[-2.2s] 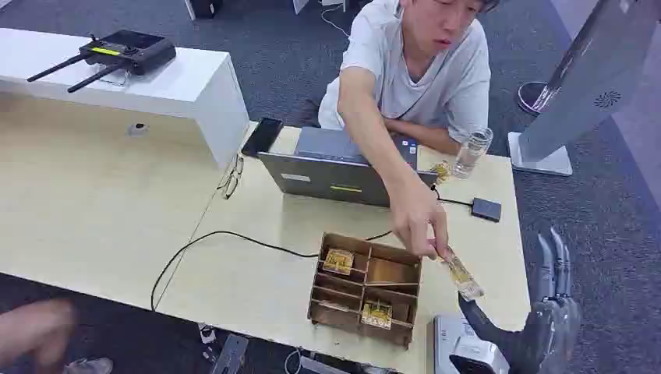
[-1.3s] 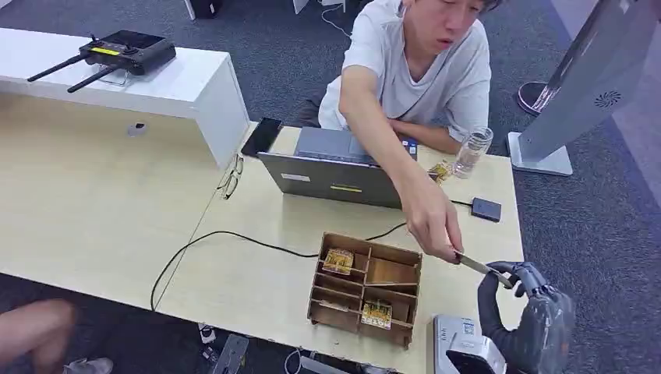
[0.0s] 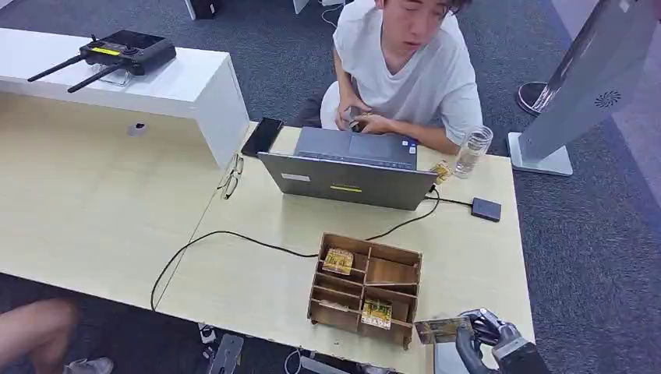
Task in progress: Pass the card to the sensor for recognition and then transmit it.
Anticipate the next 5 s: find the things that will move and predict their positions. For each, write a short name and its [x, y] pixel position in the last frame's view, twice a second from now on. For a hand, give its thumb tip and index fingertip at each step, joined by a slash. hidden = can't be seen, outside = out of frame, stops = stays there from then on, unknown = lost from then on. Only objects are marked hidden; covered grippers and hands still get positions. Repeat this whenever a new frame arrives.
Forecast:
yellow printed card: [445, 330] [445, 340] [445, 350] [451, 354] [458, 357] [471, 346] [472, 349] [469, 355] [466, 355] [462, 349] [463, 330]
robot hand: [464, 331]/[462, 315] [461, 340]/[462, 325] [461, 349]/[463, 335] [465, 353]/[469, 339] [470, 357]/[475, 343] [482, 347]/[485, 334] [480, 349]/[485, 334] [475, 352]/[482, 336] [472, 352]/[479, 334] [471, 347]/[476, 330] [478, 332]/[478, 316]

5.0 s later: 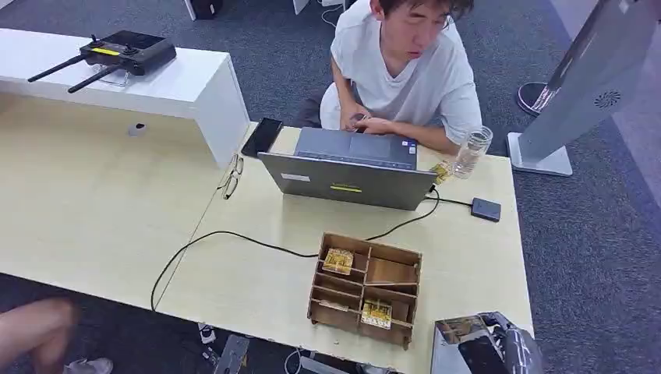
yellow printed card: [463, 330] [476, 303] [509, 291] [543, 275] [538, 256] [507, 231] [455, 178] [385, 121] [356, 112] hidden hidden
robot hand: [478, 332]/[478, 316] [498, 308]/[494, 295] [539, 306]/[531, 294] [570, 292]/[563, 281] [559, 270]/[552, 259] [518, 240]/[514, 229] [459, 243]/[518, 194] [461, 305]/[535, 226] [462, 350]/[536, 262] [430, 343]/[503, 270] [404, 329]/[461, 266]
human hand on the left: [352, 120]/[369, 117] [362, 95]/[343, 112] [362, 86]/[377, 77] [455, 149]/[429, 198] [497, 176]/[485, 214] [486, 207]/[493, 227] [438, 169]/[451, 191] [380, 117]/[383, 129] [358, 107]/[355, 116] [361, 117]/[354, 126] [363, 117]/[360, 123]

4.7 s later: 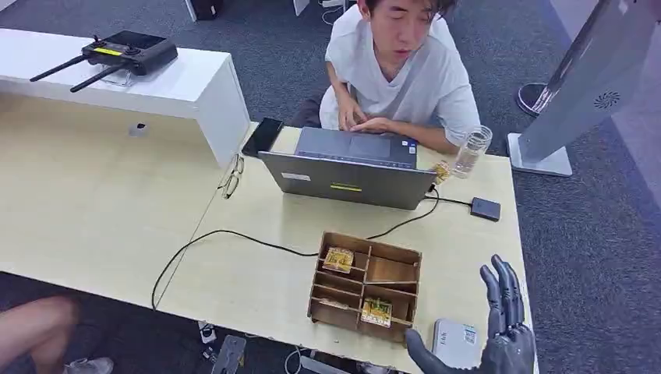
robot hand: [411, 333]/[484, 269] [400, 327]/[445, 264] [388, 321]/[406, 260] [384, 321]/[397, 260] [379, 316]/[389, 256] [377, 305]/[384, 248] [377, 304]/[385, 247] [378, 304]/[385, 246] [380, 307]/[386, 252] [383, 307]/[384, 262] [382, 304]/[382, 270]
human hand on the left: [364, 118]/[353, 127] [363, 116]/[364, 121] [362, 114]/[375, 115] [358, 113]/[374, 108] [357, 114]/[374, 108] [359, 114]/[376, 112] [356, 111]/[375, 104] [361, 114]/[377, 113] [358, 111]/[377, 106] [360, 113]/[376, 111] [362, 117]/[375, 118]

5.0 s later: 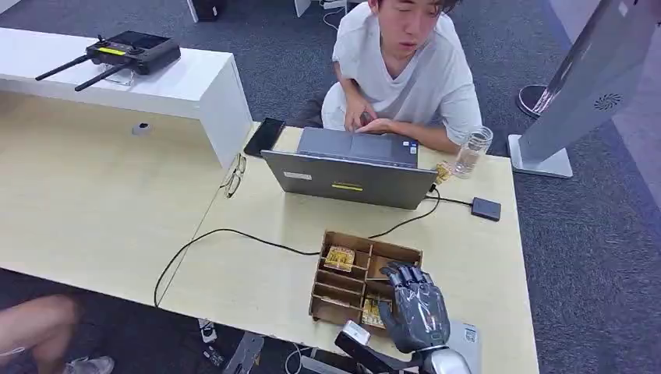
small yellow snack packet: [388, 281] [387, 282] [383, 277] [384, 275] [383, 272] [386, 260] [403, 241] [424, 222] [431, 205] [438, 183] [385, 108]
robot hand: [382, 304]/[382, 270] [386, 301]/[384, 272] [387, 292]/[386, 279] [388, 287]/[388, 276] [389, 281]/[389, 272] [394, 271]/[395, 262] [412, 258]/[415, 249] [434, 242]/[437, 233] [440, 223]/[442, 215] [443, 206]/[446, 198] [424, 221]/[465, 158]
human hand on the left: [362, 117]/[375, 118] [362, 117]/[373, 118] [365, 118]/[352, 127] [351, 116]/[363, 117] [346, 117]/[345, 125] [347, 117]/[337, 127] [352, 120]/[345, 126] [350, 92]/[340, 99] [383, 148]/[404, 163] [431, 183]/[441, 196] [380, 111]/[391, 106]
human hand on the right: [357, 129]/[362, 132] [357, 129]/[362, 132] [354, 129]/[359, 132] [354, 121]/[360, 131] [355, 116]/[357, 130] [359, 111]/[354, 127] [359, 117]/[356, 128] [356, 118]/[357, 129] outside [376, 116]/[376, 127] [367, 121]/[365, 130]

